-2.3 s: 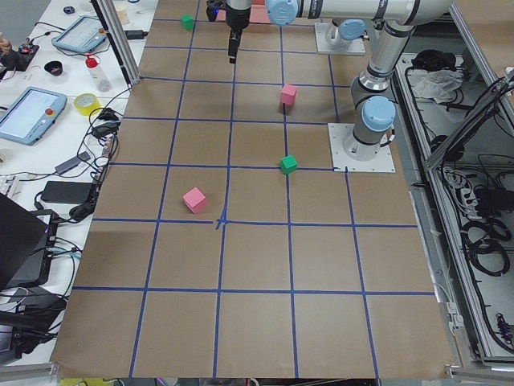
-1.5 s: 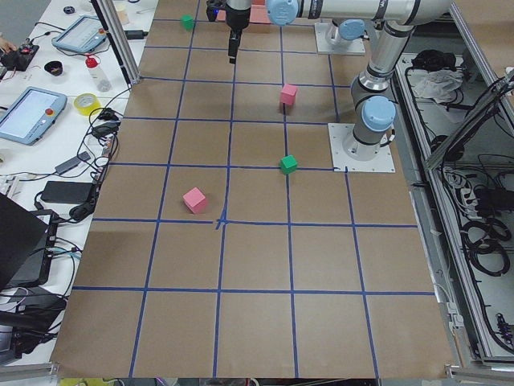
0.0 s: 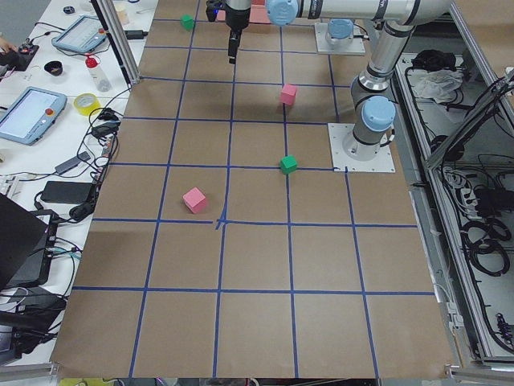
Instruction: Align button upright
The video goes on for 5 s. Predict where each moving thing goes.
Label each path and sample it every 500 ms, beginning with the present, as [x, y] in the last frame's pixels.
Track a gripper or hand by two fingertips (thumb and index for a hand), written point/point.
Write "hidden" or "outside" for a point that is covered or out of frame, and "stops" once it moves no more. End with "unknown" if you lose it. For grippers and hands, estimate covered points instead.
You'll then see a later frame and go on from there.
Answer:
robot's right gripper: outside outside [240, 1]/outside [242, 7]/outside [244, 12]/[246, 2] [244, 14]/[246, 5] [245, 11]/[246, 8] [243, 1]/outside outside outside [218, 31]/[218, 26]

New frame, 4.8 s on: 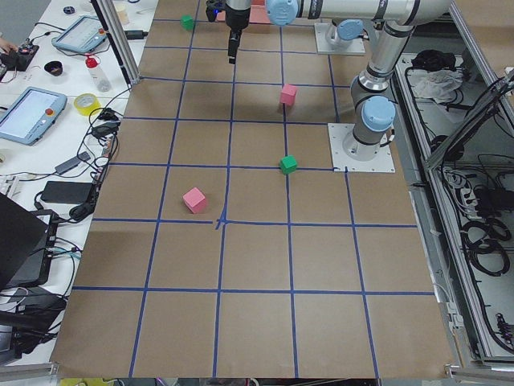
yellow-capped black push button: hidden [214, 51] [215, 63] [216, 76] [216, 81] stops
robot's left gripper: [233, 64]/[236, 48] [232, 65]/[236, 49] [232, 65]/[236, 50] [232, 65]/[236, 50] [233, 66]/[236, 50] [233, 66]/[236, 50] [236, 67]/[239, 51] [243, 63]/[240, 47] [240, 65]/[236, 52] [238, 70]/[234, 57] [237, 75]/[234, 63]
robot's right gripper: [221, 14]/[221, 9] [217, 53]/[217, 48] [218, 73]/[218, 69] [219, 84]/[219, 79] [220, 86]/[220, 82] [220, 77]/[219, 66] [222, 45]/[221, 33] [229, 11]/outside [233, 3]/outside [237, 0]/outside outside

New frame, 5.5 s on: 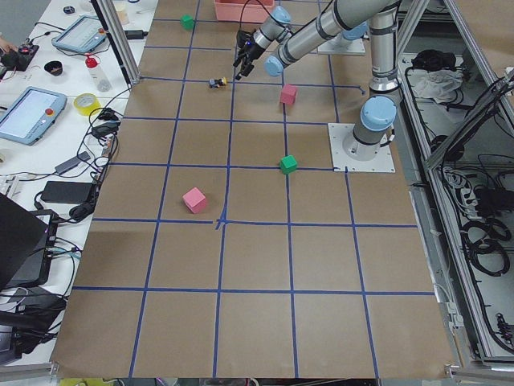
human hand: [8, 52]/[18, 50] [8, 52]/[18, 50] [5, 53]/[13, 50] [2, 54]/[7, 50] stops
robot's left gripper: [236, 80]/[234, 68] [230, 82]/[230, 71] [230, 84]/[230, 73] [230, 86]/[228, 74] [228, 88]/[225, 76] [225, 87]/[222, 76] [224, 88]/[221, 78] [223, 88]/[220, 78] [222, 88]/[220, 80] [221, 87]/[220, 81] [220, 83]/[219, 79]

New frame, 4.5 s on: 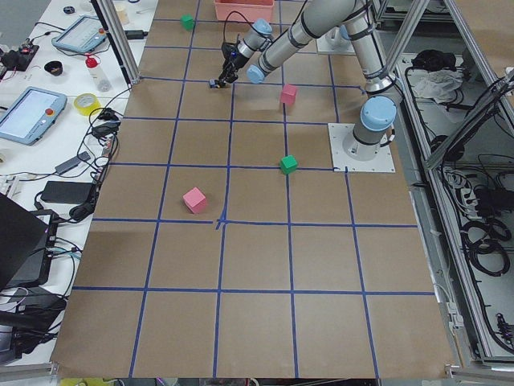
yellow-capped black push button: [218, 83] [218, 83] [218, 83] [218, 83] [218, 83] [218, 83] [218, 82] [218, 81] [217, 79] [217, 76] [216, 71]
robot's left gripper: [221, 87]/[220, 81] [220, 83]/[219, 78] [219, 81]/[218, 77] [216, 81]/[215, 76] [221, 88]/[217, 76] [227, 92]/[223, 80] [227, 90]/[224, 80] [225, 88]/[223, 81] [224, 86]/[222, 80] [219, 76]/[217, 70] [220, 72]/[217, 65]

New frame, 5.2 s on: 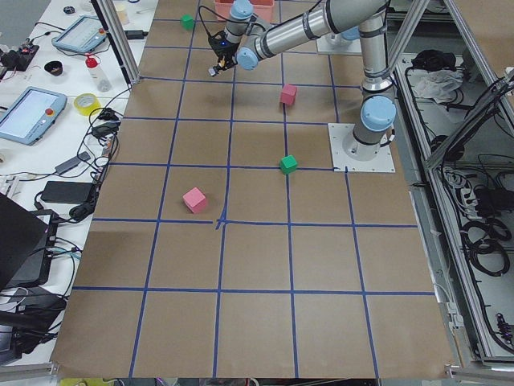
yellow-capped black push button: [216, 69] [226, 68] [231, 68] [233, 70] [233, 72] stops
robot's left gripper: [224, 71]/[219, 64] [233, 64]/[225, 60] [235, 63]/[227, 62] [238, 67]/[230, 65] [238, 70]/[230, 69] [240, 71]/[226, 68] [230, 70]/[213, 62] [226, 73]/[214, 57] [224, 67]/[219, 50] [233, 58]/[233, 42] [247, 52]/[248, 38]

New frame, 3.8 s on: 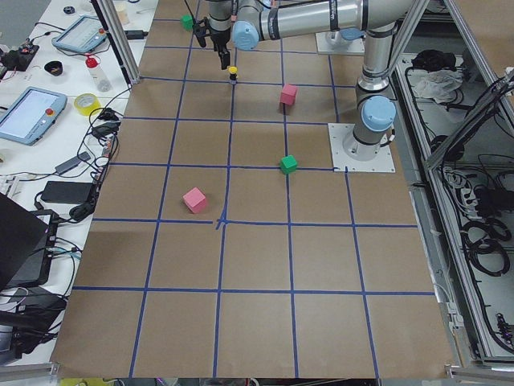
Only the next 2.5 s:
robot's left gripper: [224, 70]/[217, 53] [229, 61]/[229, 45] [243, 53]/[244, 38] [249, 52]/[250, 37] [235, 53]/[236, 38] [234, 60]/[234, 44]

